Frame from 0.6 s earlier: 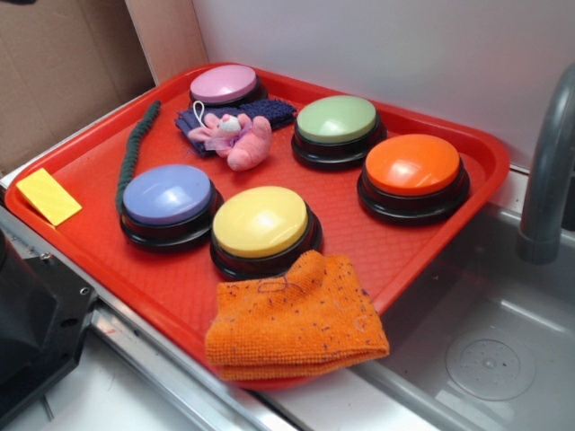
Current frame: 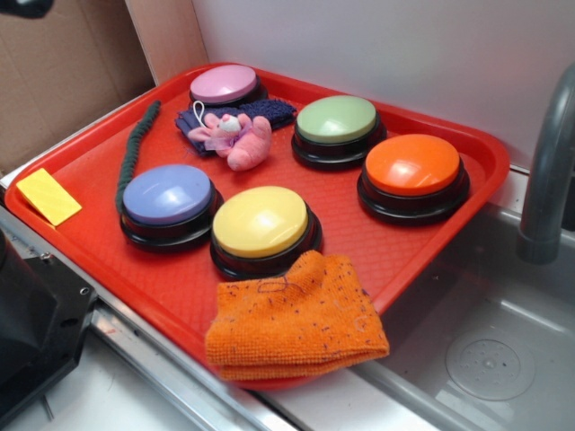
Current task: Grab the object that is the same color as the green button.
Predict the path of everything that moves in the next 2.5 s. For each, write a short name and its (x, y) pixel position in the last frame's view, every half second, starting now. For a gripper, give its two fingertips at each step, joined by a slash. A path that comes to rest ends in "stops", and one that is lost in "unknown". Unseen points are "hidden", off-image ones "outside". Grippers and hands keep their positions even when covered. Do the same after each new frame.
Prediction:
robot's right gripper: outside/(40, 14) (53, 59)/(115, 55) (93, 122)/(154, 110) (102, 158)/(161, 145) (111, 171)/(160, 158) (124, 170)/(149, 164)

